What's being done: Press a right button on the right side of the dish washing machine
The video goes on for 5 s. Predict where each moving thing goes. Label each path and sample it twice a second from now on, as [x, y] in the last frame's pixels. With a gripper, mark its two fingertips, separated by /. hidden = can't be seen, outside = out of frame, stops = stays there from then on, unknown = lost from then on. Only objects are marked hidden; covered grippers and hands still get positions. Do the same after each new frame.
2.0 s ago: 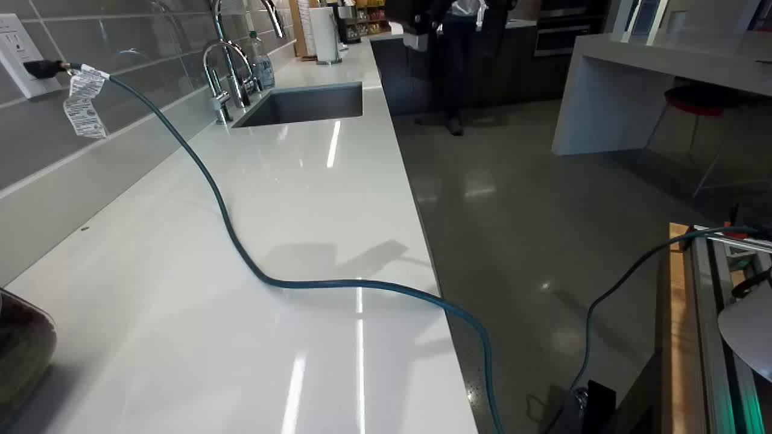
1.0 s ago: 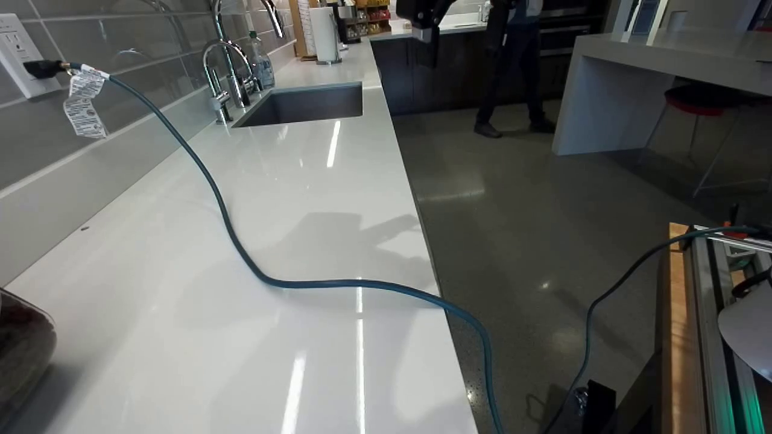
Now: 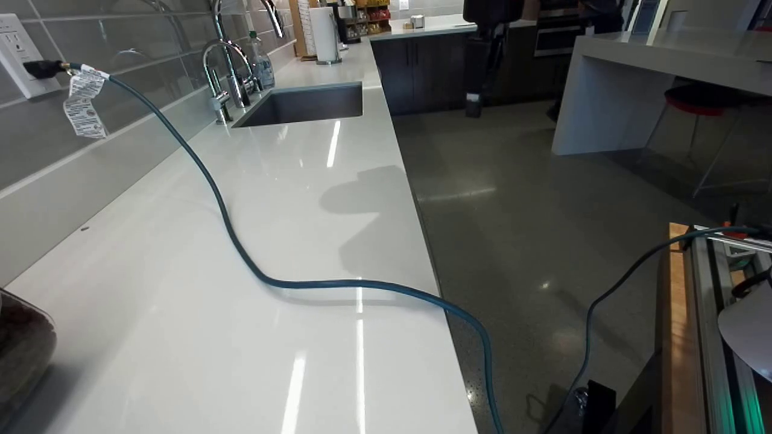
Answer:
gripper: [486, 94]/[474, 116] [491, 103]/[480, 125] [490, 113]/[482, 135] [478, 141]/[487, 163] [468, 160]/[483, 182] [465, 160]/[480, 182] [453, 183]/[468, 206] [450, 201]/[463, 222] [448, 215]/[453, 223] [445, 221]/[446, 222] [442, 220]/[443, 220]

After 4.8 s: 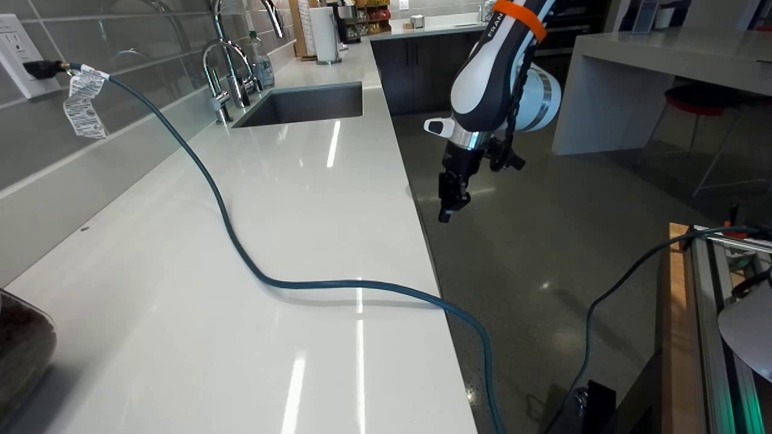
gripper: [443, 221]/[443, 221] [441, 219]/[441, 219] [437, 220]/[437, 221] [432, 219]/[432, 219] stops

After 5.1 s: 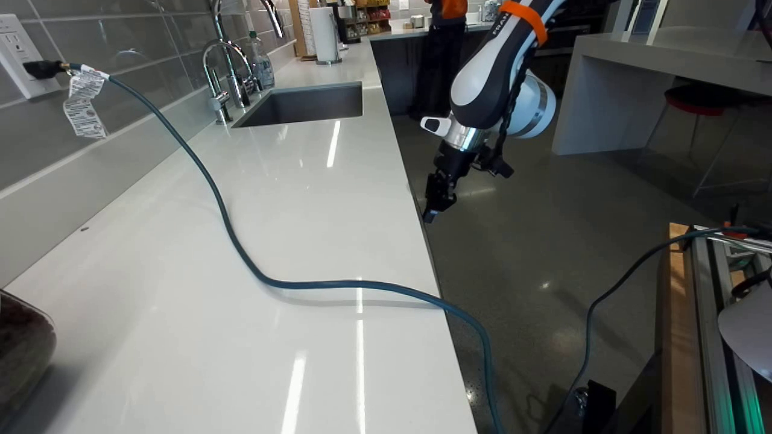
gripper: [427, 221]/[427, 221] [427, 221]/[427, 221] [427, 221]/[427, 221] [427, 221]/[427, 221] [427, 221]/[427, 221] [427, 221]/[427, 221] [429, 219]/[429, 219] [430, 213]/[433, 218] [436, 202]/[445, 219] [443, 191]/[455, 210] [441, 180]/[453, 199]

